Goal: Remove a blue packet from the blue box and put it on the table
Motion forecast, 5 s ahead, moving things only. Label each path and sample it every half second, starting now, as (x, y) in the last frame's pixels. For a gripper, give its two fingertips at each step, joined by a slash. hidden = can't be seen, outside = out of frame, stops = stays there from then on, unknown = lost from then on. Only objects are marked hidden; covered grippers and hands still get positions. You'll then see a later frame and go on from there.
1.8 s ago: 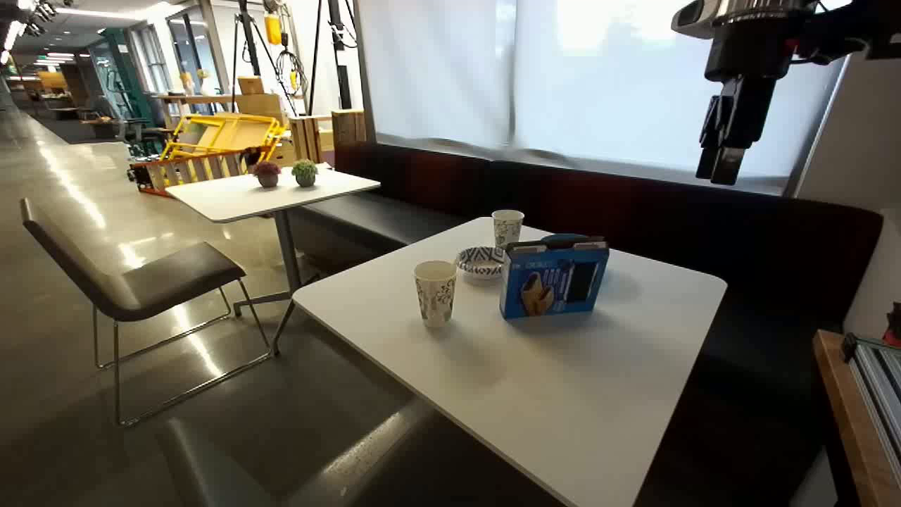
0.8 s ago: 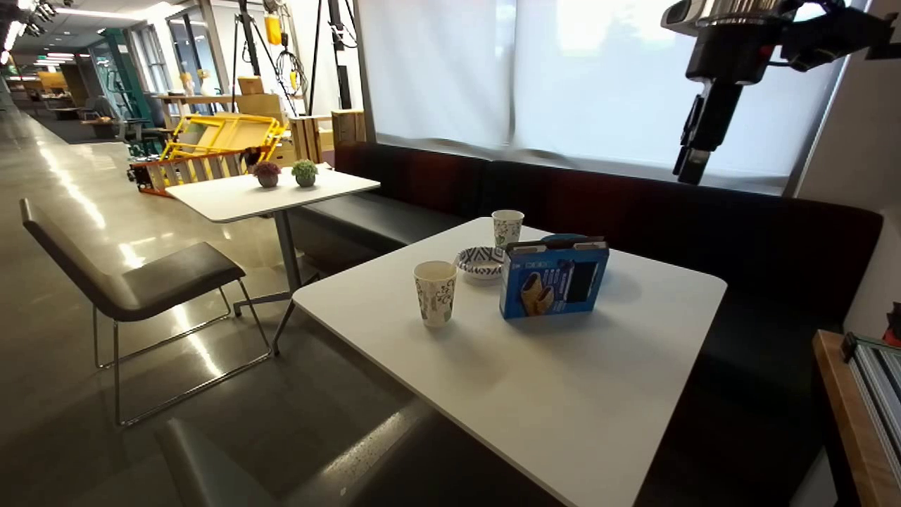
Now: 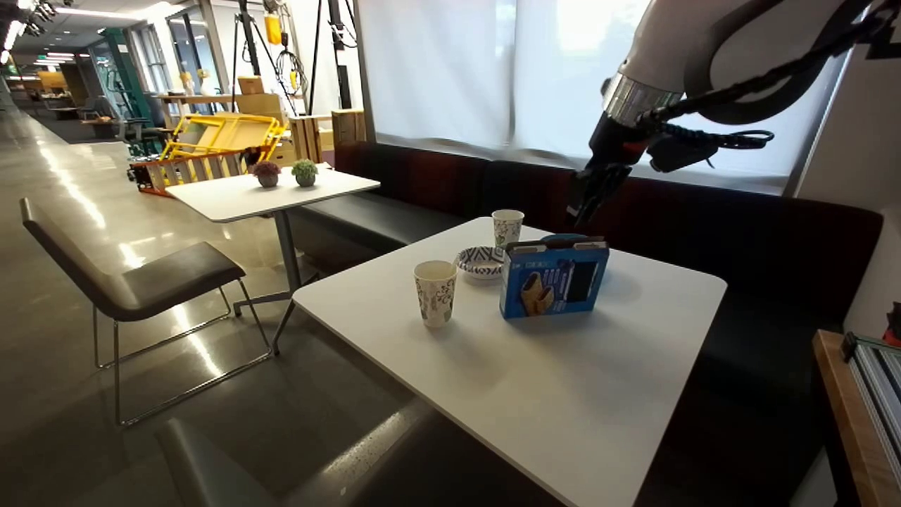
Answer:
gripper: (583, 219)/(569, 226) (567, 226)/(567, 226) (566, 231)/(566, 231) (568, 249)/(568, 249) (562, 251)/(562, 252) (560, 239)/(559, 239) (564, 243)/(564, 243) (562, 244)/(562, 245) (560, 242)/(560, 242) (558, 243)/(559, 244) (555, 248)/(555, 248)

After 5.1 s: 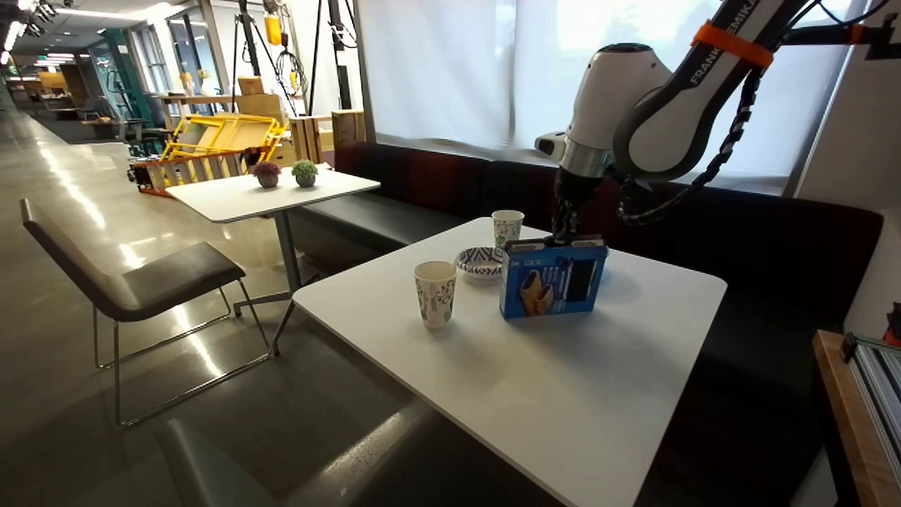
gripper: (554, 249)/(554, 249) (557, 254)/(558, 256) (556, 245)/(561, 263) (565, 240)/(574, 267) (569, 242)/(576, 268) (569, 254)/(572, 269) (570, 259)/(570, 265) (571, 259)/(571, 262) (570, 259)/(570, 260) (569, 258)/(568, 259) (559, 256)/(558, 256)

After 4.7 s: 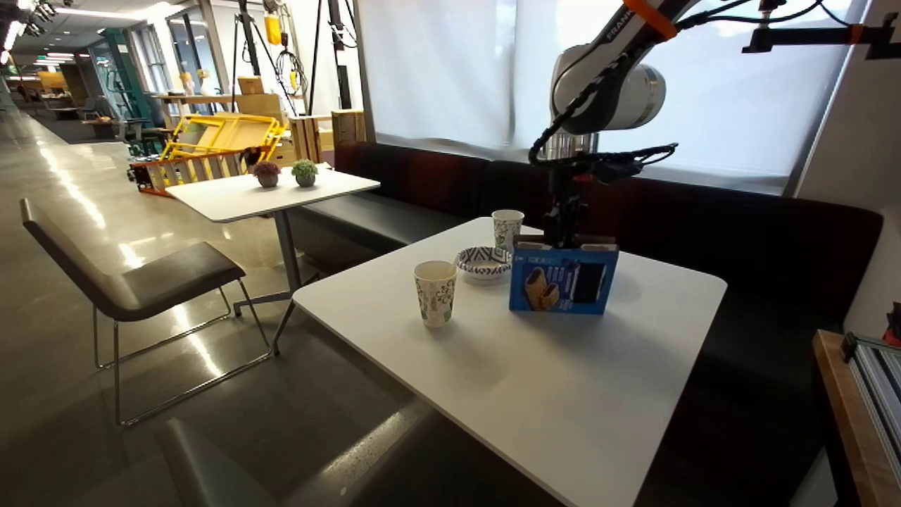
gripper: (565, 256)/(564, 257) (557, 256)/(555, 256) (554, 251)/(546, 252) (549, 252)/(549, 252) (548, 251)/(548, 251) (552, 251)/(552, 251) (559, 261)/(559, 261) (554, 260)/(554, 260) (560, 260)/(555, 265) (556, 249)/(548, 264) (555, 251)/(548, 267)

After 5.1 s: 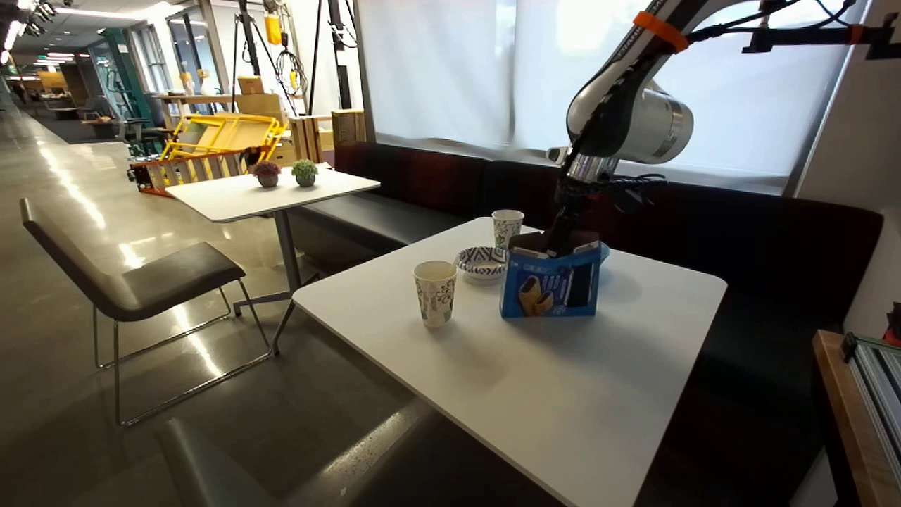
blue cardboard snack box: (550, 276) (549, 280) (544, 283) (535, 285) (531, 289) (532, 289) (532, 290) (533, 292) (535, 293) stops
blue snack packet: hidden hidden hidden hidden hidden hidden hidden hidden hidden (553, 261) (556, 223)
gripper: (555, 251)/(548, 266) (552, 253)/(543, 265) (551, 253)/(542, 264) (536, 252)/(530, 263) (529, 260)/(529, 266) (533, 267)/(536, 274) (530, 269)/(536, 277) (532, 283)/(533, 284) (536, 269)/(536, 269) (554, 237)/(554, 237) (554, 192)/(554, 192)

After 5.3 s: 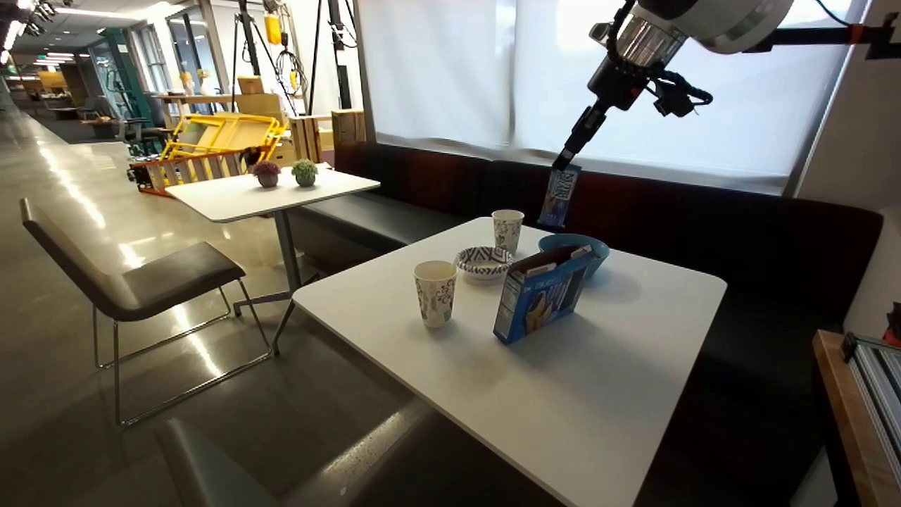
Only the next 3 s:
blue cardboard snack box: (542, 294) (554, 311) (566, 329) (576, 342) stops
blue snack packet: (559, 197) (565, 214) (571, 231) (574, 249) (564, 271) (553, 293) (553, 293)
gripper: (558, 169)/(558, 169) (556, 159)/(556, 159) (577, 206)/(576, 206) (567, 239)/(567, 239) (545, 270)/(544, 271) (547, 275)/(536, 287) (575, 232)/(550, 245)

